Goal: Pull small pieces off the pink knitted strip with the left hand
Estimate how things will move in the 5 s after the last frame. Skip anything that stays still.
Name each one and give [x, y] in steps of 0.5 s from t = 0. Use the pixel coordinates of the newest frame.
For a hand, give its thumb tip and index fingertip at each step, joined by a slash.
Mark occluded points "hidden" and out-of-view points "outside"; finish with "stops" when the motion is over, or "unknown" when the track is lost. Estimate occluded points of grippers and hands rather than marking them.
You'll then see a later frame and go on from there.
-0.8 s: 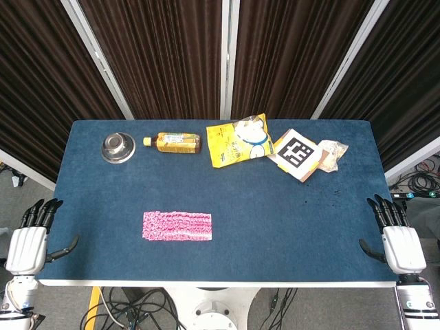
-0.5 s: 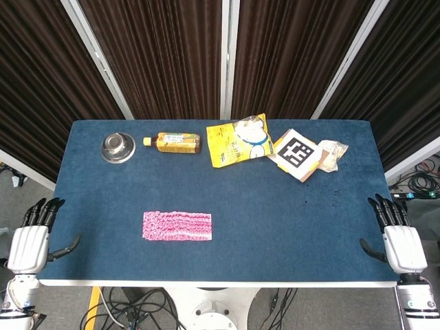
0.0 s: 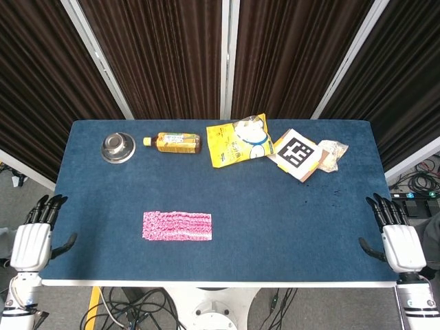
pink patterned card: [151, 224] [151, 224] [151, 224] [151, 224] [151, 223] [139, 216] [127, 209] [119, 206] stops
left robot hand: [75, 234]/[67, 197] [105, 241]/[110, 213] [132, 248]/[144, 226] [143, 249]/[156, 230] [144, 247]/[157, 228] [133, 239]/[145, 221] [121, 230]/[131, 213] [112, 223]/[121, 206] [126, 228]/[136, 208] [146, 247]/[159, 228] [143, 241]/[155, 222]
right robot hand: [360, 239]/[366, 198] [360, 235]/[366, 194] [361, 233]/[368, 192] [363, 234]/[371, 193] [363, 234]/[371, 192] [361, 233]/[368, 192] [360, 232]/[367, 192] [361, 232]/[369, 191] [361, 232]/[368, 191] [366, 232]/[375, 191] [364, 232]/[373, 191]

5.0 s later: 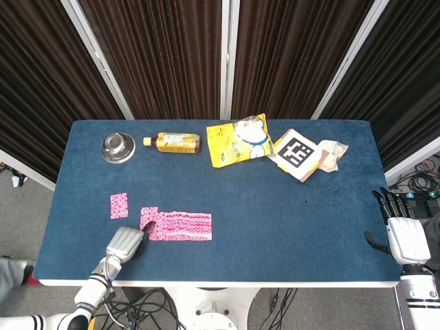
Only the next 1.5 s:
pink patterned card: [149, 219] [147, 209] [145, 199] [144, 193]
left robot hand: [143, 241]/[155, 222] [141, 229]/[153, 211] [139, 218]/[151, 201] [138, 211]/[148, 195]

